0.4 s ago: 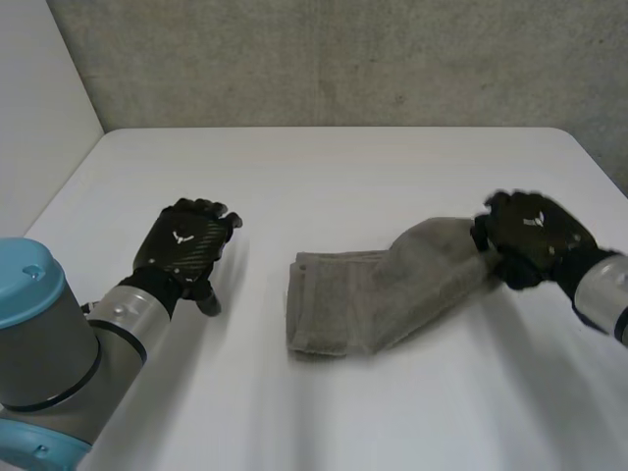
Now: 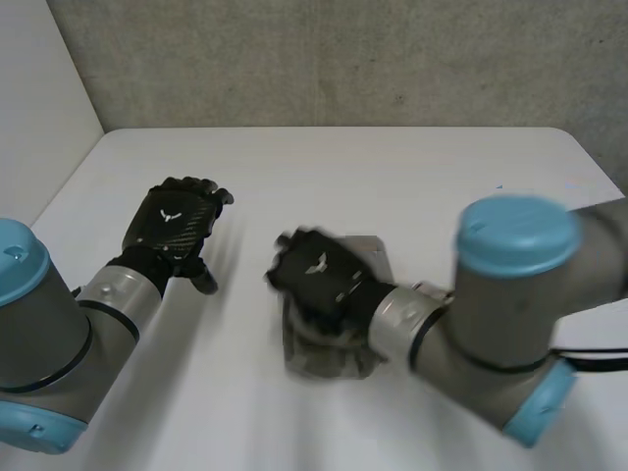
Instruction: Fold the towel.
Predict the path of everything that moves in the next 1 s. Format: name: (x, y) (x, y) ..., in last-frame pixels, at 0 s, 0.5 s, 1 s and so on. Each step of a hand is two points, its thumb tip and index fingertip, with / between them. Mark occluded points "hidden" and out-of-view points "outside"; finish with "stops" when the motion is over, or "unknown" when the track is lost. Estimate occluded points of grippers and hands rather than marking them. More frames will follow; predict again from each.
left robot hand: (211, 288)/(231, 200) (245, 261)/(265, 169) (318, 319)/(339, 230)
right robot hand: (292, 308)/(271, 280) (376, 328)/(321, 241) (386, 308)/(359, 227)

